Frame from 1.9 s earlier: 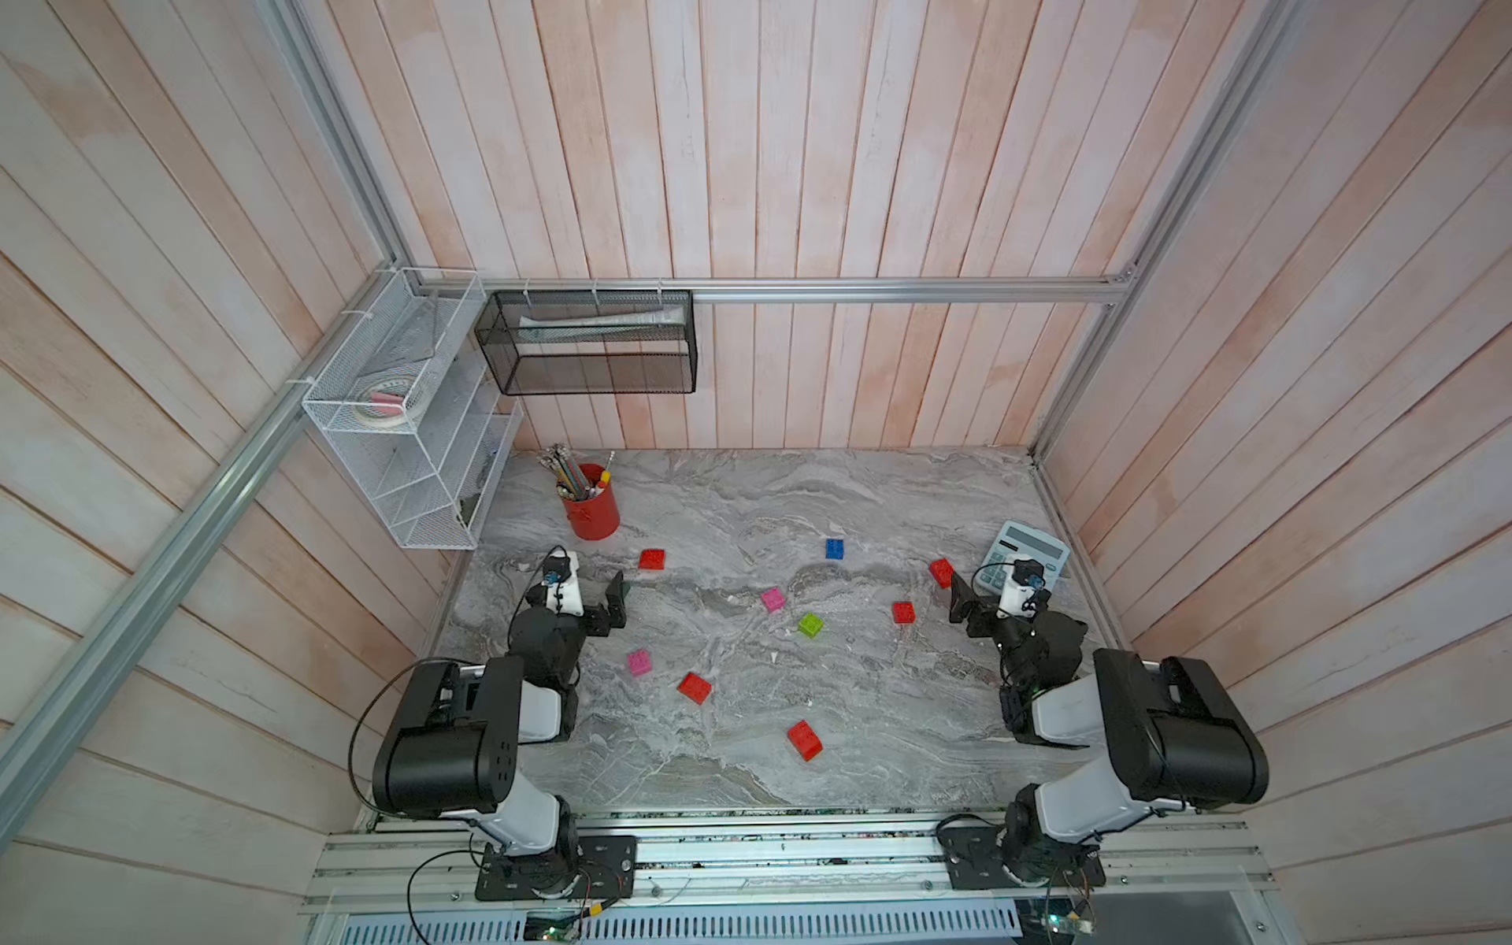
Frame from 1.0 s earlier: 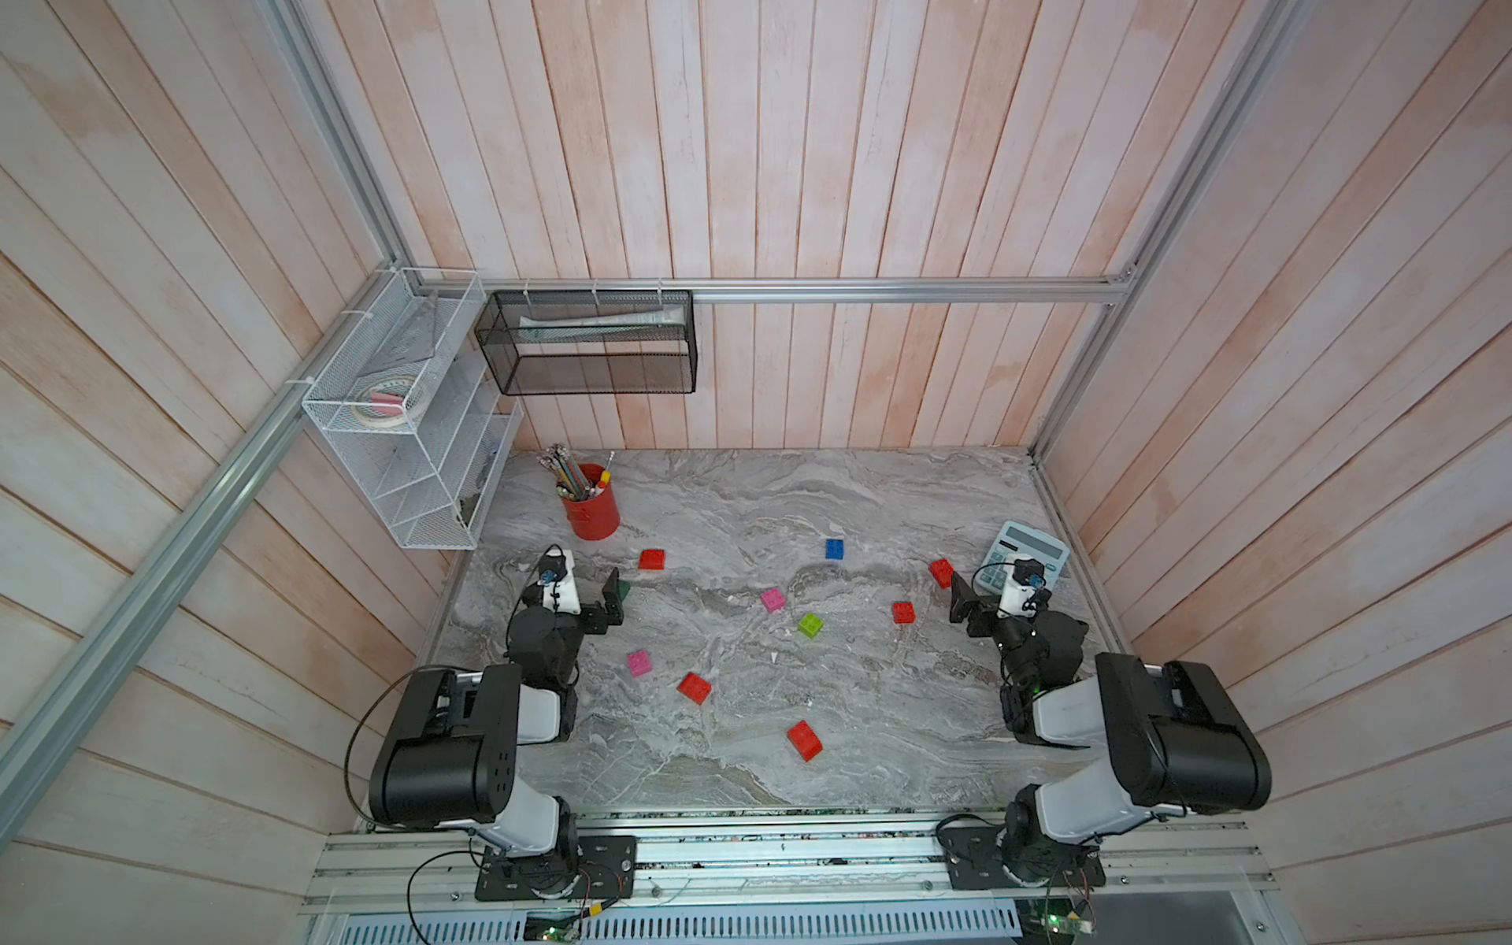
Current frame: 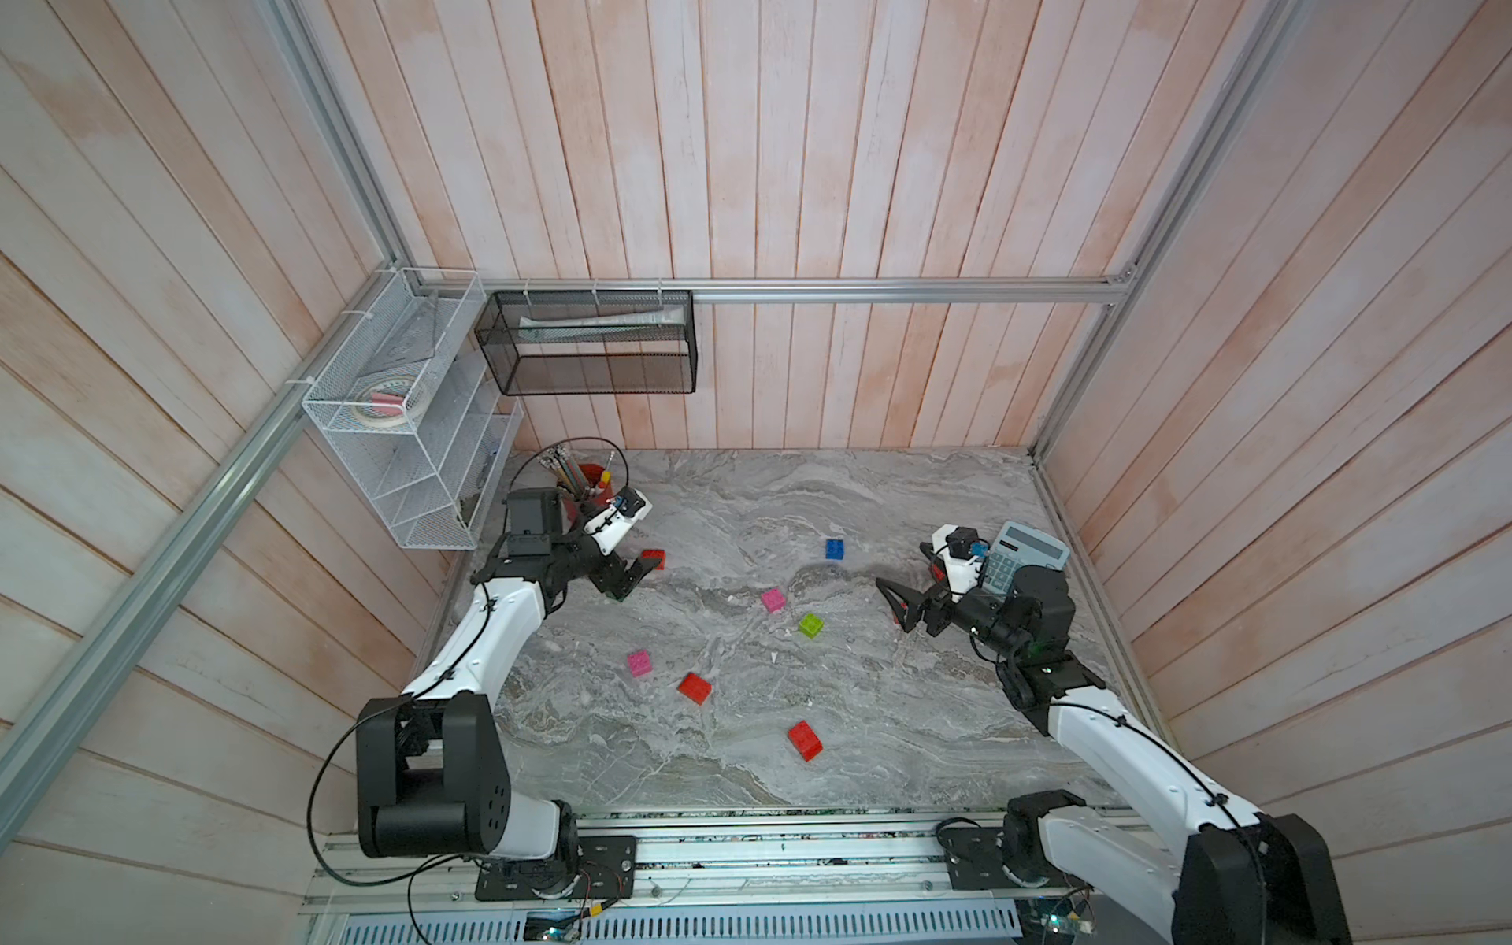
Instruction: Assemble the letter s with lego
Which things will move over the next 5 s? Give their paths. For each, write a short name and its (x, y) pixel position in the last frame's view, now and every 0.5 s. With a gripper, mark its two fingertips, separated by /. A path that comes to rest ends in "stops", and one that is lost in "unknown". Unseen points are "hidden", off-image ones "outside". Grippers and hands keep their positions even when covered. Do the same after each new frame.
red lego brick: (652, 560) (652, 560) (652, 560) (652, 560) (652, 560) (657, 562) (675, 564) (718, 613) (736, 621) stops
robot's left gripper: (622, 519)/(657, 561) (633, 524)/(652, 561) (646, 527)/(658, 559) (649, 540)/(659, 568) (654, 549)/(660, 569) (656, 557)/(661, 572) (675, 558)/(679, 573) (722, 606)/(724, 622) (739, 614)/(740, 631) (739, 611)/(740, 634) (758, 598)/(766, 629)
robot's right gripper: (879, 579)/(921, 546) (871, 594)/(909, 560) (863, 607)/(897, 575) (859, 613)/(891, 581) stops

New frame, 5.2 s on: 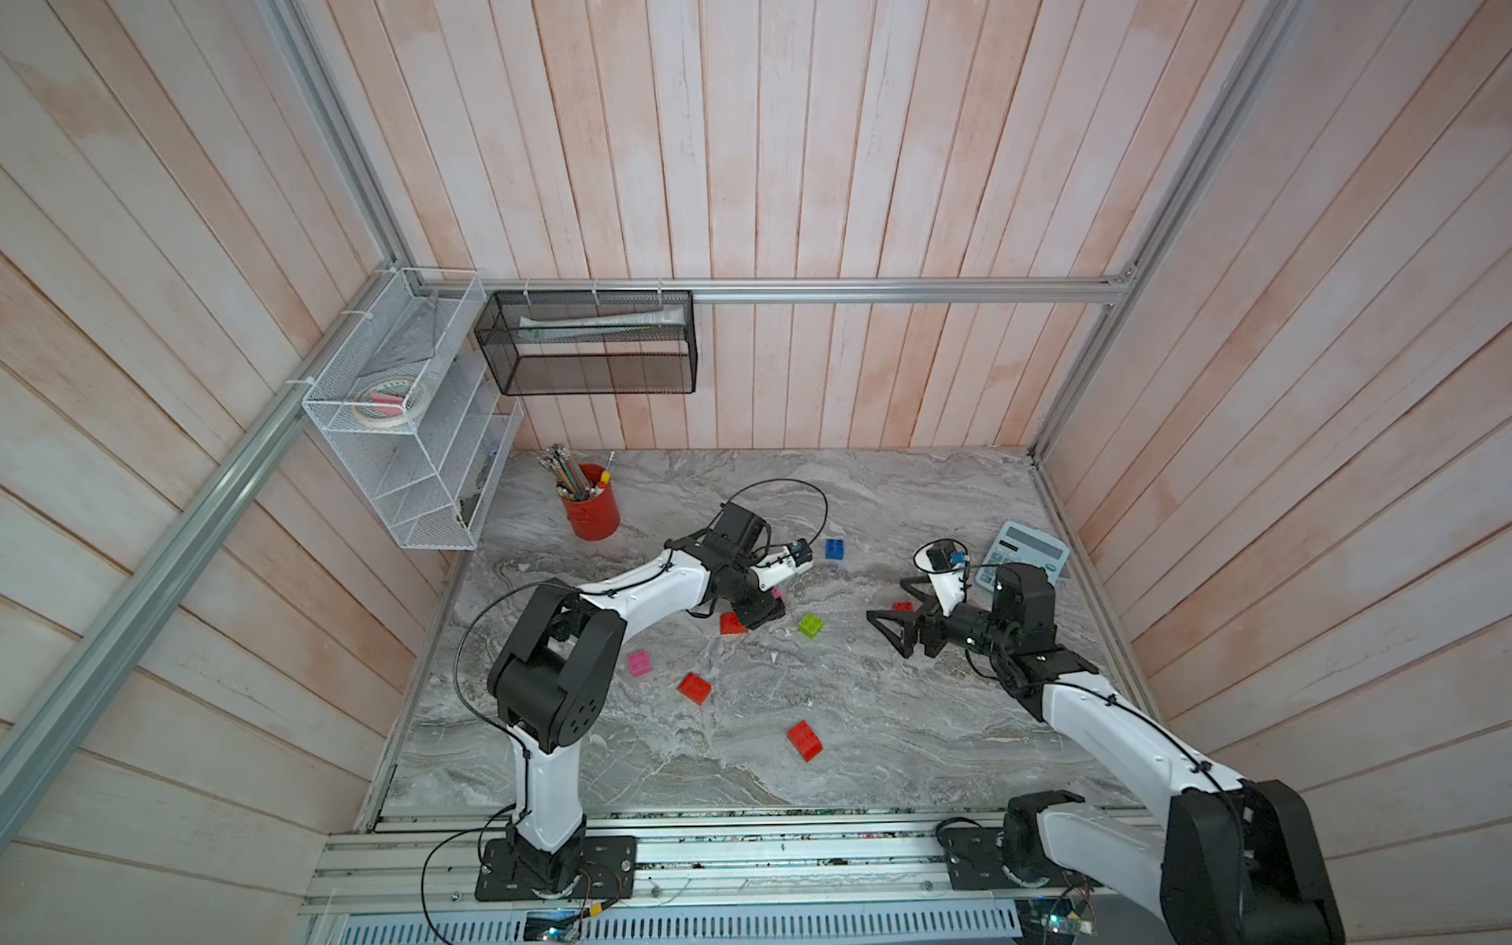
robot's left gripper: (766, 585)/(781, 615) (773, 573)/(791, 592) (775, 584)/(789, 601) (773, 589)/(784, 601) (761, 580)/(776, 587) (744, 591)/(761, 592) (738, 602)/(755, 600) stops

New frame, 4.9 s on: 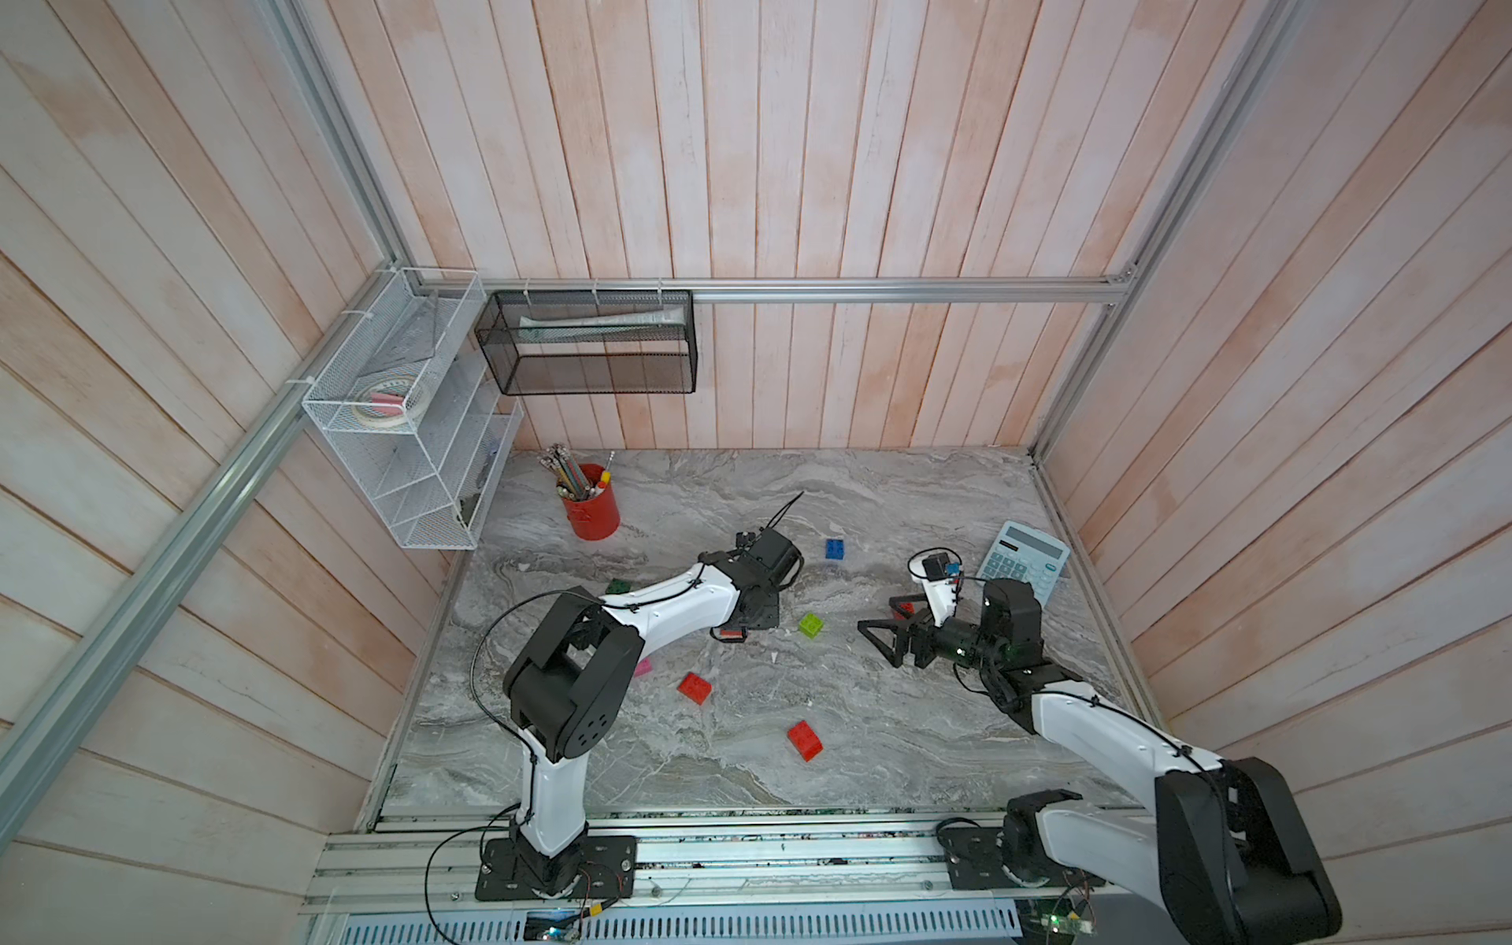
robot's left gripper: (739, 614)/(756, 614) (736, 612)/(758, 612) (743, 599)/(779, 601) (793, 596)/(829, 605) (803, 610)/(831, 622) (802, 618)/(821, 627) (799, 610)/(816, 617) (758, 608)/(776, 612) (727, 616)/(746, 616) stops
robot's right gripper: (860, 624)/(889, 603) (861, 626)/(891, 604) (866, 623)/(898, 600) (886, 613)/(919, 595) (889, 613)/(922, 599) (889, 615)/(921, 602) (888, 615)/(919, 603) (879, 618)/(907, 608) stops

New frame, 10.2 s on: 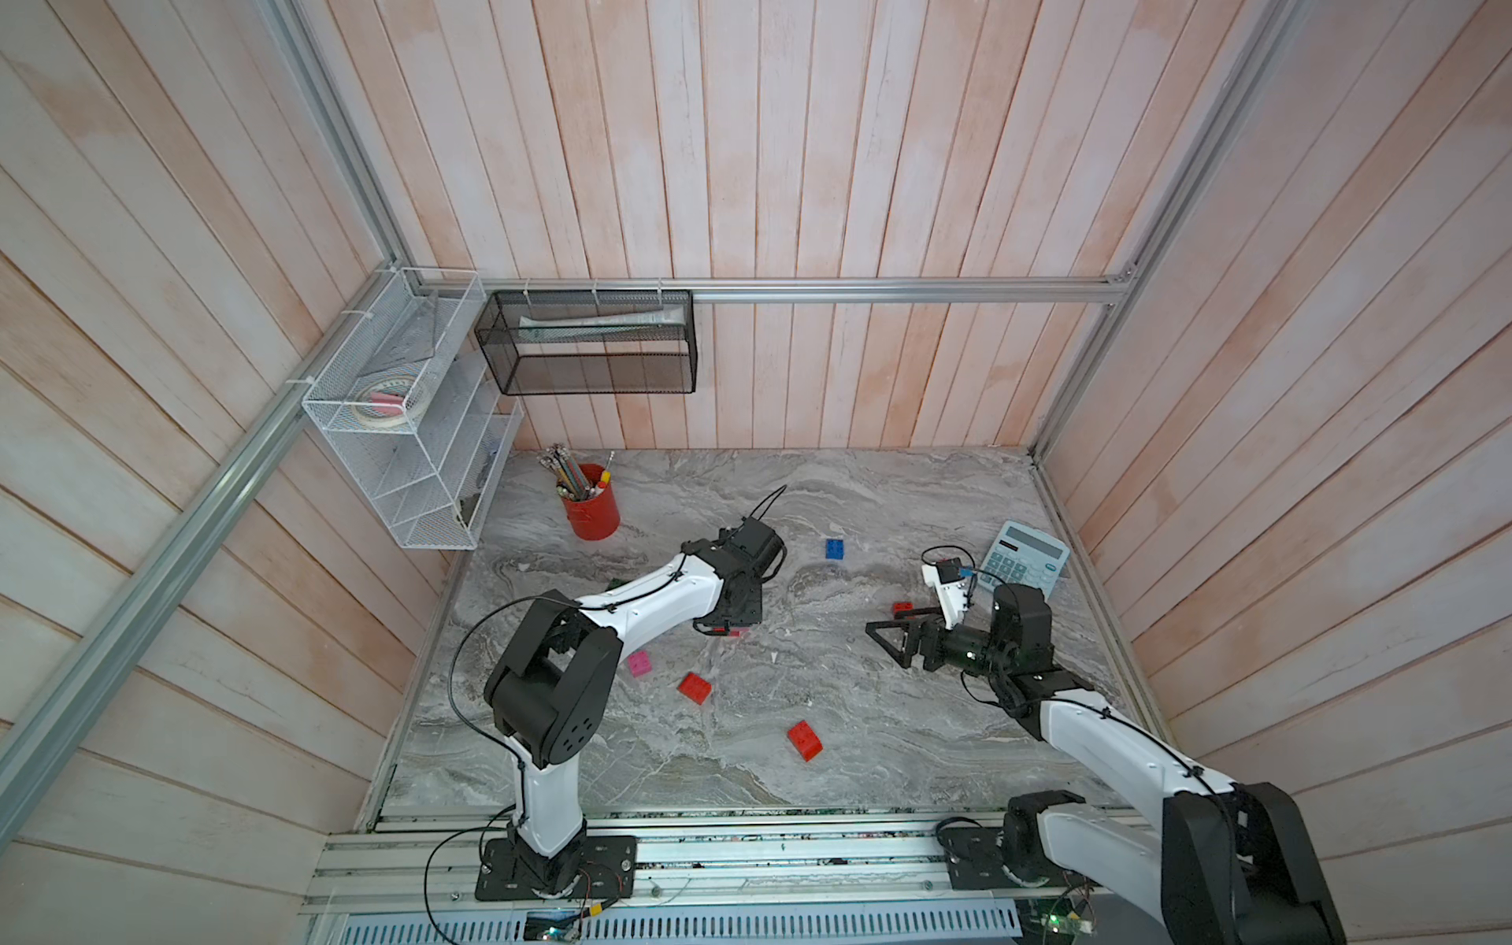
robot's left gripper: (720, 612)/(737, 613) (717, 610)/(737, 610) (714, 601)/(744, 603) (691, 589)/(739, 590) (648, 639)/(697, 637) (640, 666)/(688, 657) (620, 671)/(661, 656) (625, 662)/(655, 653) (628, 667)/(648, 661) (661, 669)/(680, 666) (714, 678)/(733, 676)
robot's right gripper: (868, 627)/(895, 616) (868, 627)/(895, 616) (868, 628)/(895, 617) (860, 623)/(886, 607) (839, 639)/(864, 618) (831, 641)/(858, 620) (831, 641)/(859, 621) (831, 640)/(860, 621) (831, 640)/(860, 620) (834, 637)/(864, 618) (849, 630)/(880, 614)

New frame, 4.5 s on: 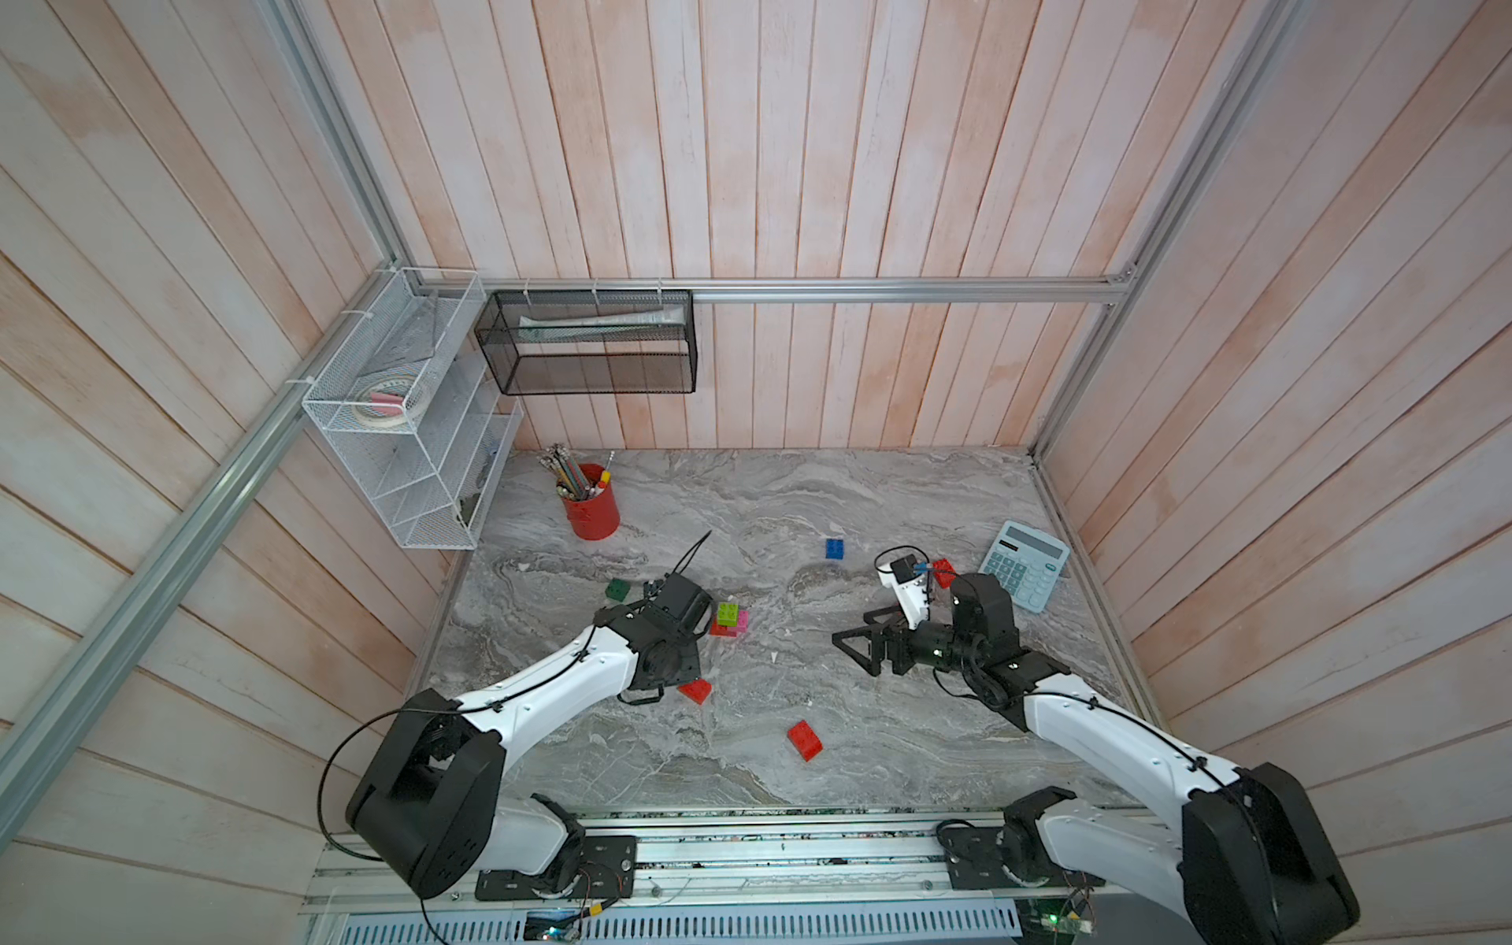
red lego brick: (695, 687) (695, 687) (695, 687) (695, 687) (695, 687) (695, 687) (696, 687) (697, 687) (699, 683) (713, 677) (733, 678)
robot's left gripper: (661, 669)/(680, 666) (714, 678)/(733, 676) (734, 685)/(753, 684) (735, 675)/(769, 676) (723, 641)/(760, 661) (702, 647)/(714, 688) (691, 668)/(692, 708) (695, 660)/(695, 698) (700, 672)/(699, 695) (722, 654)/(724, 673) (735, 667)/(736, 686)

